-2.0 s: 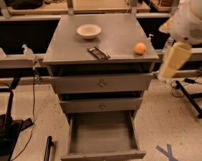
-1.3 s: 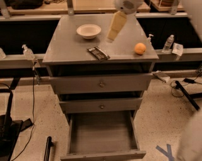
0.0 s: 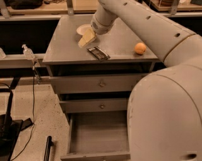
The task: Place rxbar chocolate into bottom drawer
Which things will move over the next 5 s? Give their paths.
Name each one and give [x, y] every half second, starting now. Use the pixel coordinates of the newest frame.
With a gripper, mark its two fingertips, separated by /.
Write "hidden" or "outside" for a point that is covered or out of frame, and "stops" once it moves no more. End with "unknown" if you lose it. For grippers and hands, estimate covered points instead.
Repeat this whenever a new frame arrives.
black rxbar chocolate bar: [98, 53] [98, 53] [98, 53] [99, 54] [100, 54] [102, 50] [101, 46] [98, 48] [95, 58] [89, 76] [89, 82]
robot gripper with yellow fingers: [80, 46]/[106, 32] [80, 51]/[108, 40] [85, 54]/[107, 47] [91, 53]/[102, 48] [93, 52]/[101, 48] [94, 48]/[101, 43] [93, 42]/[97, 38] [91, 45]/[94, 40] [89, 56]/[91, 50] [83, 76]/[86, 67] [82, 83]/[84, 74]

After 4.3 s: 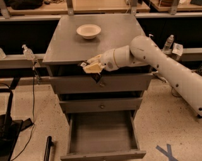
black rxbar chocolate bar: [90, 71] [89, 81] [88, 82] [96, 100] [98, 106] [100, 111] [104, 120] [105, 124] [106, 127] [107, 129] [110, 131]
robot gripper with yellow fingers: [84, 70]/[87, 62] [82, 82]/[84, 73] [82, 84]/[83, 75] [91, 103]/[91, 94] [95, 109]/[93, 100] [97, 114]/[95, 104] [101, 124]/[99, 115] [102, 128]/[100, 119] [103, 131]/[101, 122] [104, 133]/[102, 124] [107, 135]/[105, 126]

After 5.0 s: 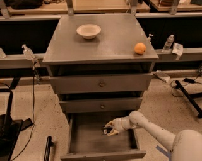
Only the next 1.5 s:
black rxbar chocolate bar: [110, 131] [112, 133] [113, 134] [109, 135]
robot gripper with yellow fingers: [107, 135]/[105, 126] [109, 137]/[107, 128] [110, 138]/[108, 129] [111, 140]/[107, 124]

